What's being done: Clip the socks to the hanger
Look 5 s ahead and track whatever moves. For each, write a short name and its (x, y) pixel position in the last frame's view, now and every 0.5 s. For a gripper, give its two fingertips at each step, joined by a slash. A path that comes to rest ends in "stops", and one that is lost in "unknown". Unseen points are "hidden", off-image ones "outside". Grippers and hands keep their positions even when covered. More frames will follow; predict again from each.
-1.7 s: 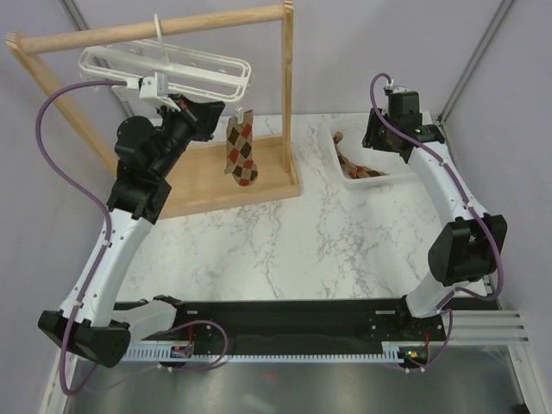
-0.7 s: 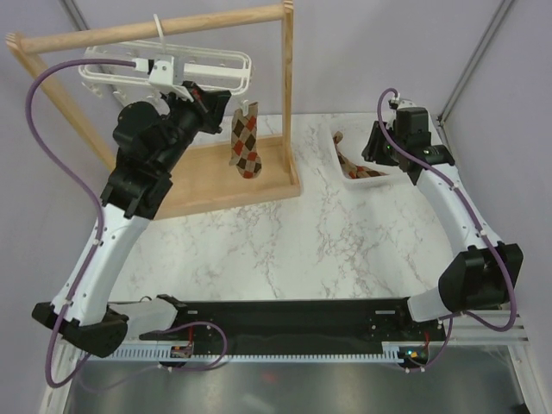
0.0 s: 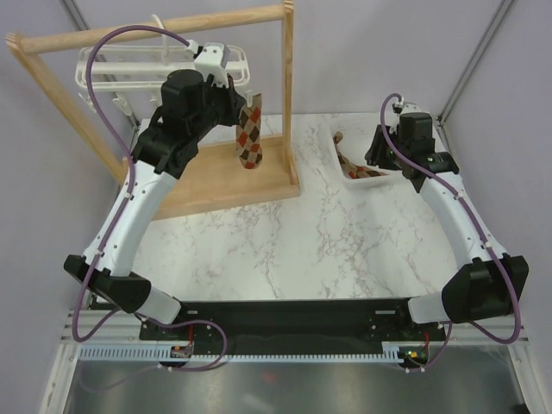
brown argyle sock: (248, 131) (248, 126) (248, 121) (260, 132) (248, 127) (256, 131) (247, 136) (254, 134) stops
brown argyle sock: (352, 164) (352, 164) (352, 164) (352, 164) (352, 164) (352, 164) (353, 163) (360, 154) (360, 158) (307, 224) (301, 237)
robot's left gripper: (243, 99)/(243, 99) (238, 84)/(238, 84) (246, 83)/(246, 83) (250, 135)/(250, 135) (250, 147)/(250, 147) (249, 147)/(249, 147) (248, 146)/(248, 147) (247, 153)/(258, 157) (264, 161)/(275, 173) (268, 178)/(268, 197) (283, 192)/(281, 211)
robot's right gripper: (367, 156)/(381, 158) (366, 158)/(380, 161) (372, 160)/(389, 163) (375, 149)/(395, 153) (378, 167)/(393, 169) (379, 175)/(392, 177) (384, 179)/(388, 180) (389, 156)/(389, 156) (348, 137)/(348, 137) (316, 204)/(316, 204) (310, 215)/(310, 215)

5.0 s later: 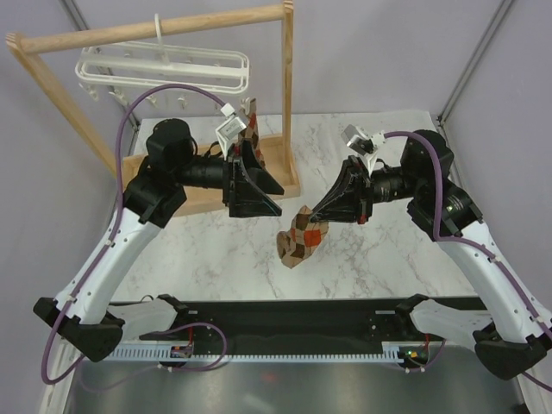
brown argyle sock: (301, 237) (306, 233) (299, 231) (288, 240) (283, 214) (254, 230) (257, 223) (256, 228) (260, 225) (260, 227) (260, 232)
robot's left gripper: (284, 192)/(282, 210) (300, 220)/(286, 242) (300, 228)/(285, 249) (295, 238)/(295, 238) (290, 211)/(290, 211) (261, 211)/(261, 211) (266, 212)/(266, 212) (264, 219)/(264, 219) (268, 228)/(268, 228) (269, 227)/(269, 227) (268, 235)/(268, 235)
robot's right gripper: (310, 216)/(310, 216) (305, 212)/(305, 212) (302, 209)/(302, 209) (296, 202)/(296, 202) (291, 187)/(306, 174) (292, 196)/(297, 188) (280, 209)/(273, 204) (268, 212)/(263, 207) (274, 205)/(263, 200) (264, 212)/(258, 209) (256, 204)/(250, 202)

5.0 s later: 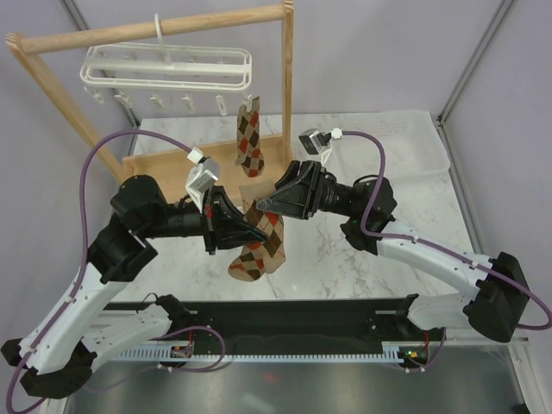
brown argyle sock: (260, 232) (261, 228) (261, 226) (270, 222) (280, 217) (282, 216) (282, 226) (282, 223) (281, 227) (285, 228) (289, 229)
robot's left gripper: (268, 235)/(268, 235) (268, 233)/(268, 233) (268, 230)/(268, 230) (255, 201)/(268, 219) (206, 139)/(225, 144) (173, 124)/(190, 122) (183, 113)/(203, 113) (174, 115)/(196, 114) (153, 118)/(171, 115) (152, 110)/(173, 108) (159, 100)/(171, 99)
robot's right gripper: (256, 204)/(250, 202) (260, 204)/(254, 201) (263, 205)/(262, 204) (259, 192)/(259, 192) (274, 198)/(274, 198) (275, 202)/(275, 202) (276, 204)/(276, 204) (275, 203)/(275, 203) (274, 209)/(274, 209) (278, 216)/(278, 216) (281, 216)/(281, 216)

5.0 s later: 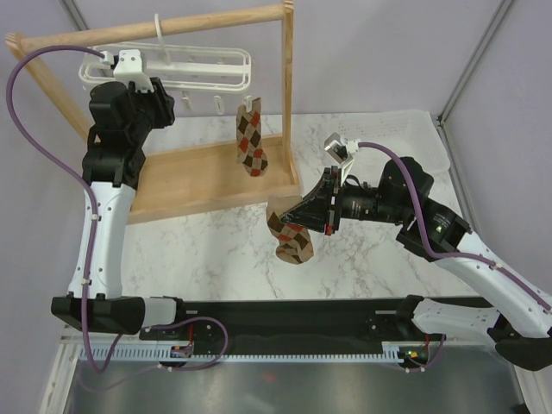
white clip hanger: (166, 67) (172, 68) (177, 70) (169, 72) (161, 74) (162, 72) (164, 70) (165, 69) stops
brown argyle sock: (250, 139) (257, 121) (262, 102) (261, 108) (260, 120) (255, 122) (251, 125) (251, 129) (251, 133) (245, 130) (251, 125)
robot's left gripper: (159, 100)/(171, 99) (165, 100)/(169, 100) (188, 105)/(192, 104) (189, 105)/(193, 104) (188, 114)/(201, 111) (169, 119)/(187, 116) (147, 108)/(171, 104) (152, 99)/(175, 98) (154, 94)/(178, 97) (160, 92)/(178, 93) (169, 95)/(177, 95)

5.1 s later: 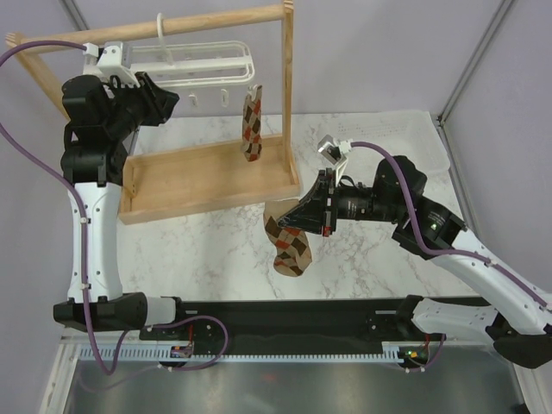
brown argyle sock: (286, 237) (277, 235) (278, 239) (281, 243) (279, 246) (274, 248) (275, 248) (293, 228) (352, 158) (355, 165) (357, 164)
robot's left gripper: (169, 95)/(176, 95) (165, 101)/(171, 101) (141, 110)/(151, 108) (106, 120)/(119, 116) (86, 127)/(99, 121) (98, 124)/(110, 120) (109, 123)/(122, 118) (109, 122)/(122, 118) (112, 123)/(125, 119) (110, 118)/(122, 113) (127, 101)/(142, 99)
robot's right gripper: (278, 219)/(278, 219) (265, 224)/(265, 224) (260, 223)/(260, 223) (260, 228)/(260, 228) (252, 228)/(258, 224) (248, 229)/(267, 216) (283, 239)/(293, 232) (294, 221)/(294, 221) (372, 119)/(372, 119) (346, 143)/(365, 143) (249, 112)/(263, 106)

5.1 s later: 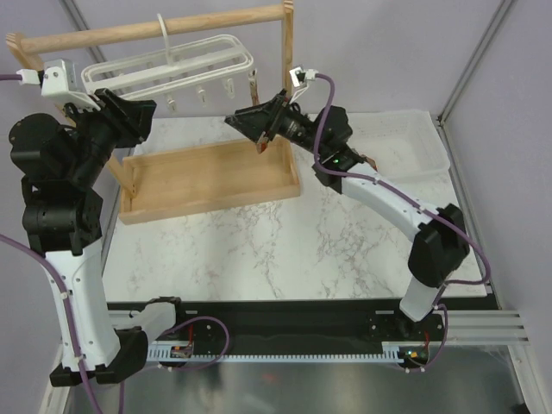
robot's left gripper: (138, 103)/(152, 101) (133, 110)/(148, 109) (135, 109)/(149, 108) (134, 109)/(149, 107) (133, 109)/(148, 107) (140, 116)/(154, 114) (145, 120)/(159, 118) (145, 120)/(159, 118) (145, 120)/(159, 118) (150, 124)/(161, 122) (162, 120)/(170, 117)
robot's right gripper: (227, 119)/(236, 113) (177, 141)/(180, 137) (164, 126)/(170, 122) (164, 116)/(170, 113) (164, 107)/(168, 105) (166, 120)/(169, 119) (164, 114)/(169, 111) (166, 105)/(169, 103) (165, 111)/(168, 108) (167, 113)/(168, 113) (173, 110)/(173, 109)

